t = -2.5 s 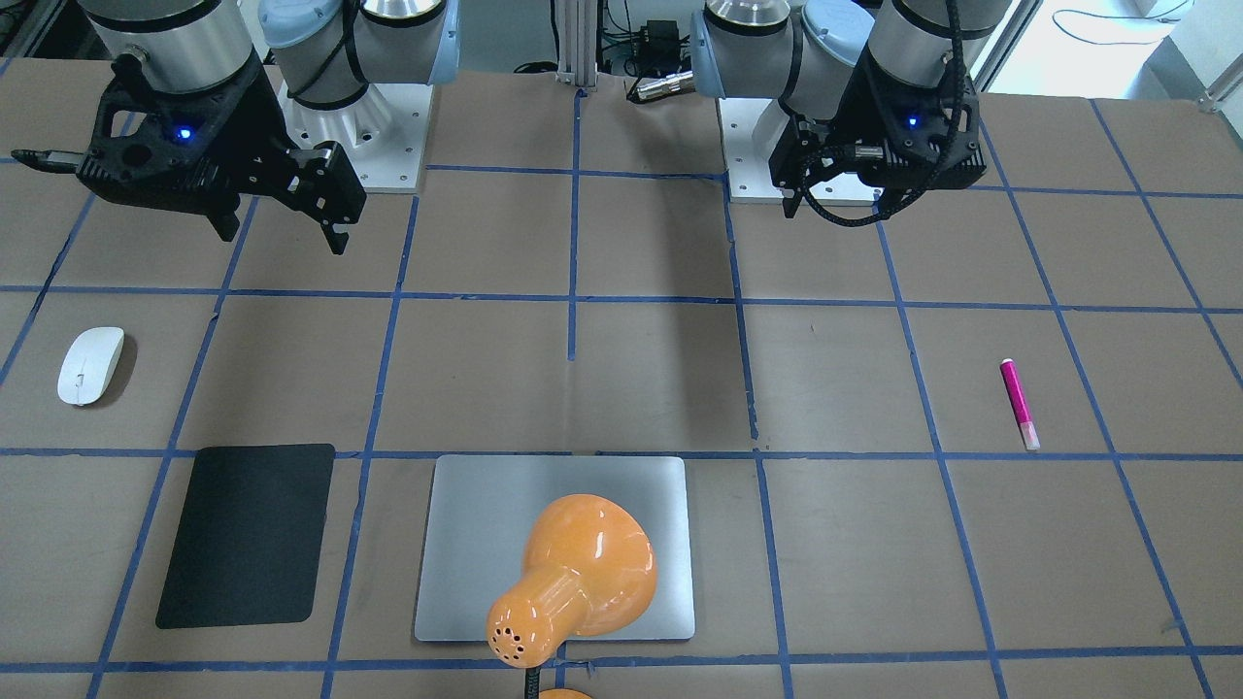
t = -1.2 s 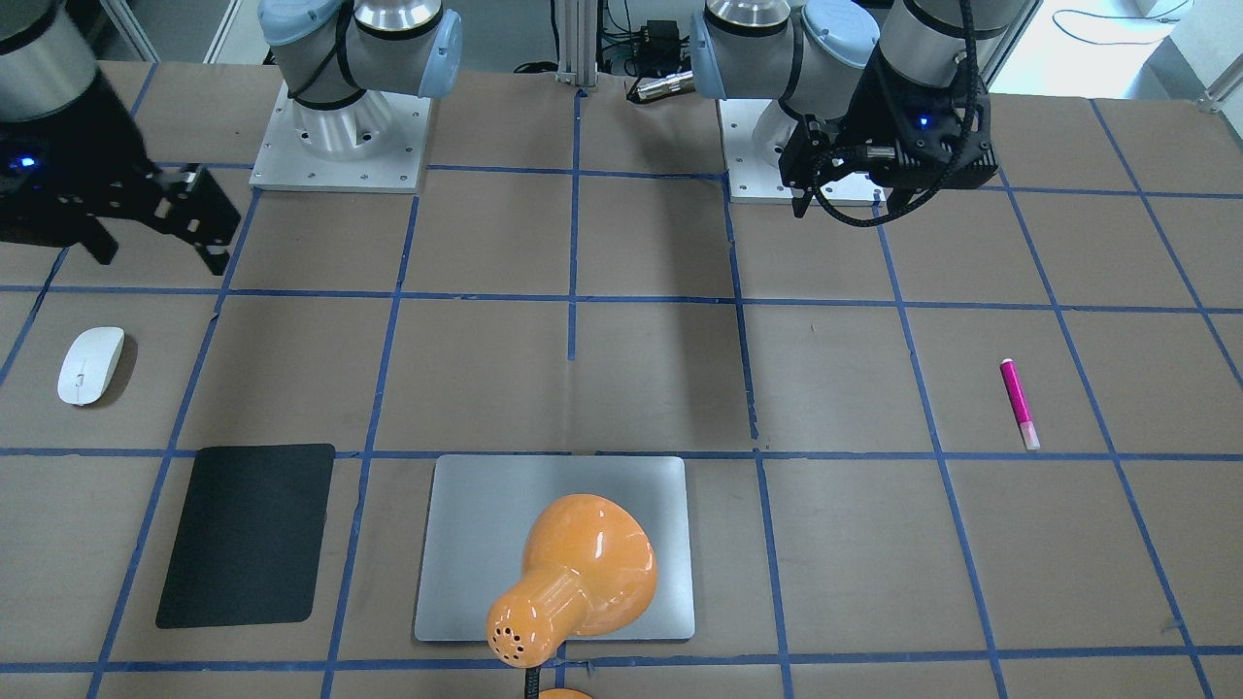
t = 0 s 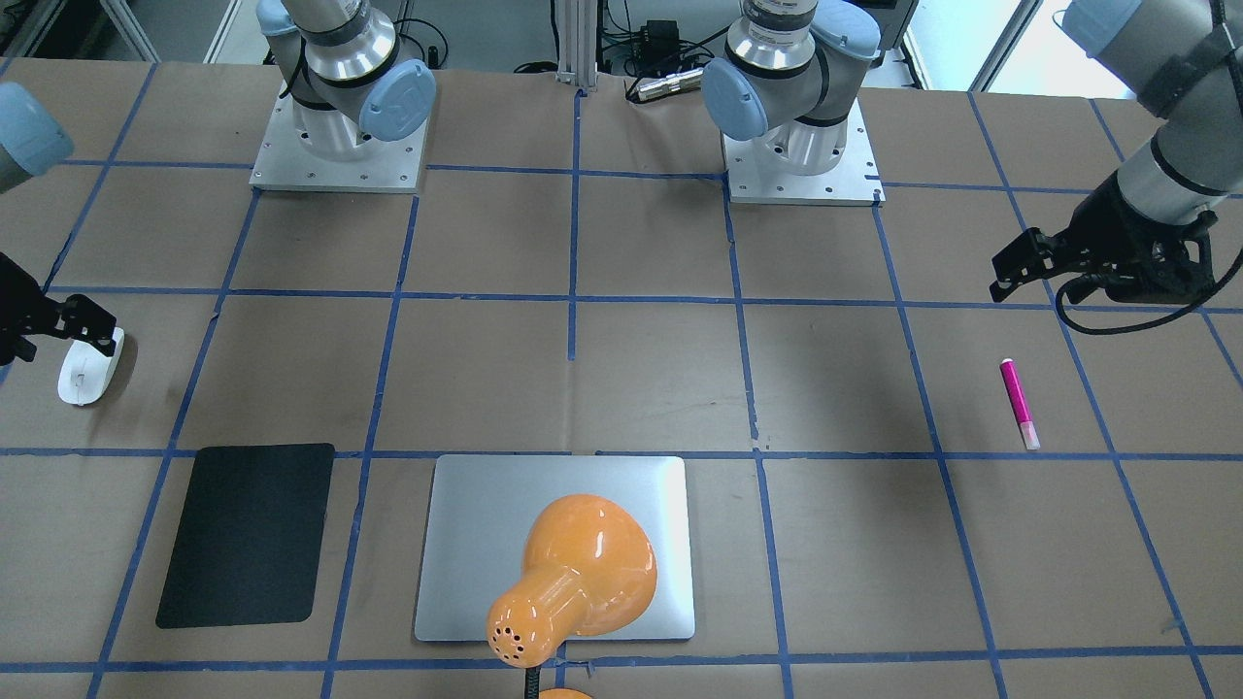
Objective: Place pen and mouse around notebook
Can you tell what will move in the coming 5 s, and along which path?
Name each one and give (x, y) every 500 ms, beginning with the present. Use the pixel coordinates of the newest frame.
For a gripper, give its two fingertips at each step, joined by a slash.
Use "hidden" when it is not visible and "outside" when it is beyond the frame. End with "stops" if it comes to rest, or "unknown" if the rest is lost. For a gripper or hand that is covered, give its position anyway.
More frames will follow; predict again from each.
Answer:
white computer mouse: (91, 365) (91, 365) (92, 364) (93, 363) (125, 414) (157, 468) (190, 521) (225, 531) (242, 535) stops
pink pen: (1020, 404) (1020, 404) (1020, 404) (1020, 404) (1023, 403) (1026, 403) (1029, 402) (1037, 395) (991, 396) (901, 402) (811, 408)
robot's left gripper: (1060, 298)/(990, 296) (1067, 344)/(1002, 343) (1086, 387)/(1022, 382) (1074, 414)/(1013, 410) (1056, 420)/(1006, 416) (1041, 423)/(1012, 420) (1035, 420)/(1025, 420) (1053, 411)/(1043, 412) (1033, 412)/(1024, 417) (949, 416)/(942, 423) (843, 418)/(838, 427)
robot's right gripper: (107, 350)/(33, 354) (130, 358)/(60, 363) (132, 359)/(66, 364) (125, 365)/(78, 367) (94, 375)/(46, 374) (104, 432)/(48, 432) (220, 505)/(164, 505) (270, 531)/(218, 532) (281, 532)/(226, 533) (281, 527)/(212, 528) (264, 457)/(185, 452)

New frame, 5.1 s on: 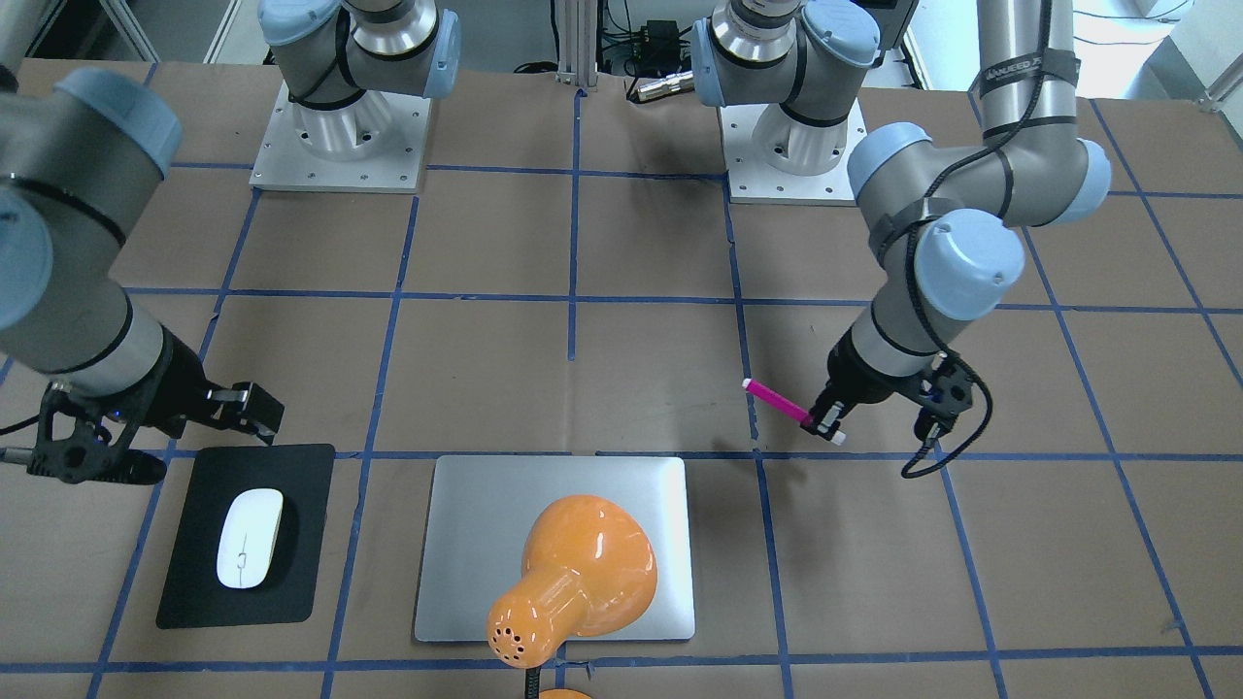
pink pen: (792, 410) (701, 404) (609, 399) (578, 398) stops
robot's left gripper: (816, 418)/(810, 427) (702, 406)/(698, 416) (626, 398)/(623, 409) (597, 397)/(596, 407) (597, 389)/(593, 412) (628, 379)/(601, 433) (717, 410)/(660, 444) (795, 399)/(725, 416) (858, 338)/(779, 343) (905, 258)/(820, 253) (911, 240)/(825, 233)
robot's right gripper: (271, 437)/(189, 430) (335, 323)/(238, 309) (376, 251)/(273, 242) (375, 273)/(269, 269) (362, 268)/(256, 263) stops

